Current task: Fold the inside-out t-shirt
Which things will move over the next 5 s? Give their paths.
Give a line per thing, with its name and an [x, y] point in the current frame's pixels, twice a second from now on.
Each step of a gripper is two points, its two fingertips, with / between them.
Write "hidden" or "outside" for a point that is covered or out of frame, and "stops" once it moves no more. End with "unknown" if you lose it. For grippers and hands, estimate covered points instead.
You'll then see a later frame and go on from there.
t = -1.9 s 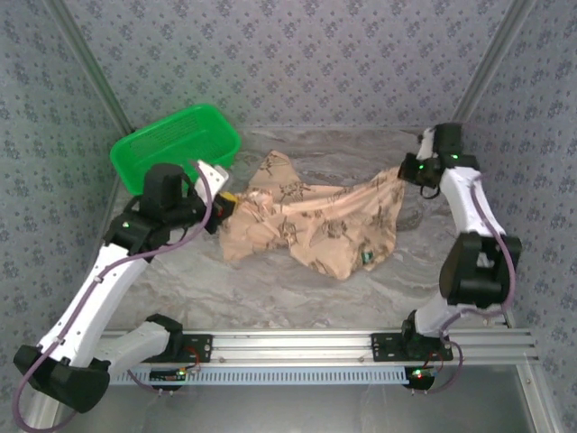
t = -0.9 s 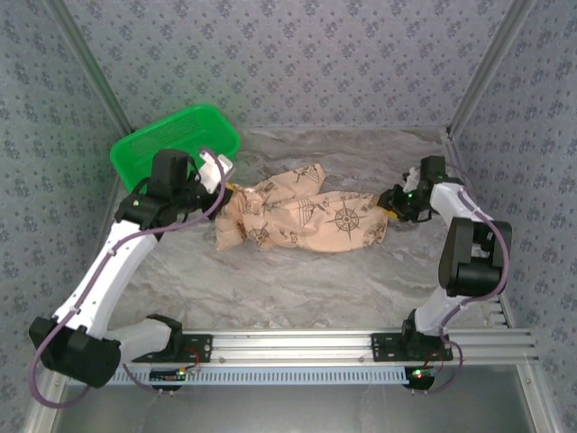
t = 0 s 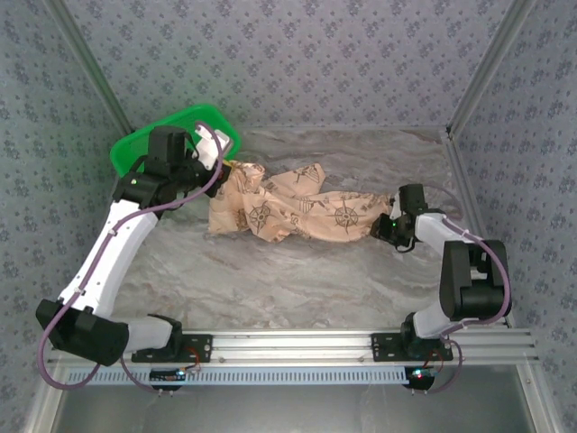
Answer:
peach printed t-shirt: [292, 207] [292, 207] [290, 204] [297, 210] [300, 213] [296, 206] [298, 191] [325, 192] [321, 202] [329, 158] [326, 182]
robot's left gripper: [230, 167]/[230, 167] [232, 167]/[232, 167] [237, 169]/[237, 169] [230, 147]/[230, 147] [232, 163]/[232, 163] [232, 163]/[232, 163] [218, 132]/[218, 132] [191, 137]/[191, 137] [220, 108]/[220, 108] [213, 61]/[213, 61] [256, 252]/[261, 268]
robot's right gripper: [373, 233]/[381, 236] [375, 228]/[377, 229] [388, 205]/[388, 205] [406, 168]/[407, 169] [374, 197]/[384, 203] [371, 212]/[371, 212] [425, 155]/[426, 156] [471, 152]/[471, 152] [436, 135]/[437, 135] [460, 93]/[461, 93] [408, 247]/[415, 254]

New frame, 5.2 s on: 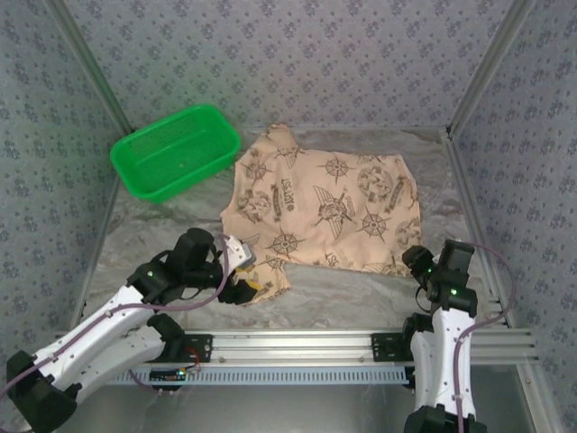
peach printed t-shirt: [322, 209] [323, 209] [325, 217] [327, 225] [329, 229] [331, 229] [332, 229] [330, 230] [330, 236] [333, 244] [335, 250]
robot's left gripper: [251, 269]/[260, 287] [276, 291]/[283, 314] [257, 290]/[260, 311] [256, 306]/[256, 306] [263, 314]/[263, 314] [264, 243]/[264, 243] [256, 187]/[268, 201] [257, 270]/[269, 270] [229, 285]/[244, 285] [264, 197]/[280, 198] [265, 179]/[279, 181]
robot's right gripper: [408, 255]/[418, 267] [407, 269]/[416, 289] [408, 274]/[415, 290] [420, 288]/[420, 288] [438, 285]/[438, 285] [433, 234]/[433, 234] [414, 211]/[423, 227] [369, 245]/[382, 253] [383, 277]/[398, 289] [413, 215]/[427, 229] [416, 207]/[424, 217]

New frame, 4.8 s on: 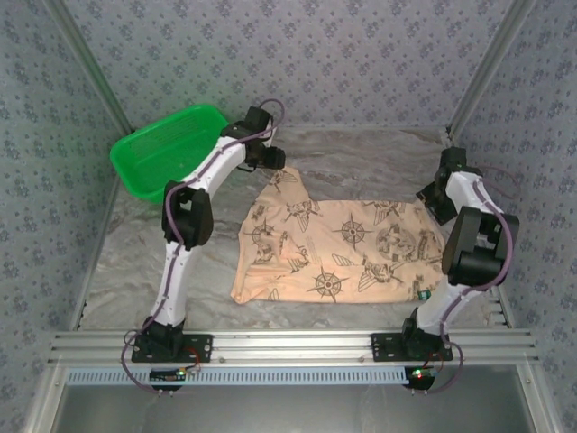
peach printed t-shirt: [335, 249] [334, 251] [332, 253] [332, 254] [332, 254] [332, 252] [332, 248] [333, 246] [336, 250] [342, 261] [342, 262]
robot's left gripper: [265, 164]/[280, 165] [260, 210]/[271, 213] [251, 218]/[262, 221] [237, 187]/[251, 186] [238, 206]/[252, 205] [243, 199]/[252, 198] [264, 190]/[264, 190] [262, 161]/[262, 161] [268, 190]/[268, 190] [254, 247]/[259, 263] [265, 223]/[277, 230]
robot's right gripper: [425, 202]/[437, 218] [418, 207]/[421, 211] [422, 196]/[433, 202] [399, 187]/[414, 188] [398, 199]/[415, 198] [400, 200]/[415, 199] [408, 201]/[409, 201] [420, 191]/[420, 191] [422, 202]/[422, 202] [435, 238]/[446, 247] [396, 211]/[409, 217]

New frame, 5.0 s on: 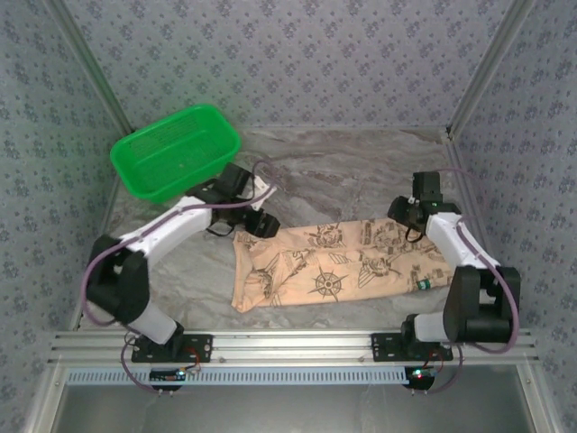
peach printed t-shirt: [342, 262] [344, 256] [334, 244] [335, 244] [335, 244] [338, 240] [346, 233] [347, 234] [350, 239] [344, 244] [324, 245]
robot's left gripper: [266, 224]/[277, 230] [256, 243]/[268, 250] [269, 276]/[282, 284] [291, 277]/[301, 288] [272, 275]/[283, 285] [267, 277]/[279, 285] [275, 275]/[285, 289] [300, 266]/[309, 281] [323, 300]/[327, 316] [316, 305]/[320, 322] [296, 296]/[301, 318]
robot's right gripper: [396, 212]/[409, 217] [414, 223]/[418, 226] [364, 171]/[369, 173] [329, 184]/[340, 187] [311, 265]/[328, 256] [320, 268]/[337, 260] [368, 256]/[387, 260] [366, 236]/[383, 243] [348, 171]/[366, 176] [316, 177]/[333, 180] [280, 173]/[296, 175]

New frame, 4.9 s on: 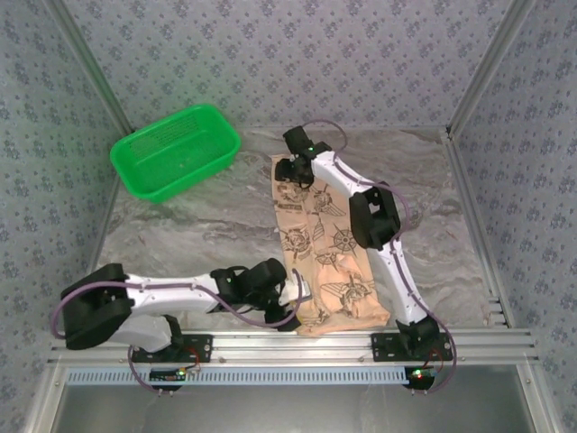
peach printed t-shirt: [324, 245] [324, 244] [320, 238] [316, 233] [313, 236] [313, 238] [314, 249] [315, 272] [313, 275] [314, 267] [313, 265]
robot's left gripper: [296, 303]/[301, 321] [306, 309]/[301, 333] [307, 313]/[307, 313] [280, 299]/[280, 299] [280, 297]/[278, 318] [284, 314]/[283, 321] [289, 320]/[289, 320] [283, 280]/[283, 280] [281, 240]/[281, 240] [284, 199]/[287, 209] [258, 161]/[281, 176]
robot's right gripper: [282, 176]/[298, 178] [348, 160]/[367, 159] [359, 214]/[374, 200] [346, 296]/[338, 272] [352, 324]/[339, 299] [347, 306]/[347, 305] [353, 308]/[353, 307] [360, 291]/[360, 289] [348, 249]/[348, 249] [342, 216]/[346, 208] [351, 196]/[372, 192]

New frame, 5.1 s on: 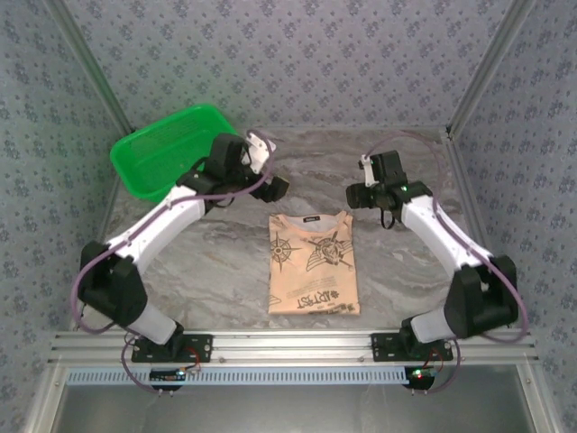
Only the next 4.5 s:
peach printed t-shirt: [313, 265] [313, 265] [313, 265] [309, 233] [306, 201] [302, 169] [293, 233] [298, 249] [300, 245] [301, 241]
robot's left gripper: [260, 165]/[285, 183] [258, 215]/[282, 218] [267, 219]/[288, 217] [279, 219]/[288, 219] [284, 216]/[285, 216] [278, 149]/[278, 149] [275, 270]/[275, 270] [277, 265]/[277, 265] [266, 242]/[266, 242] [269, 217]/[274, 219]
robot's right gripper: [353, 195]/[374, 192] [344, 218]/[362, 218] [339, 216]/[353, 217] [340, 219]/[347, 219] [331, 214]/[331, 214] [335, 148]/[335, 147] [337, 245]/[337, 244] [340, 254]/[340, 254] [332, 234]/[332, 234] [330, 214]/[332, 211]

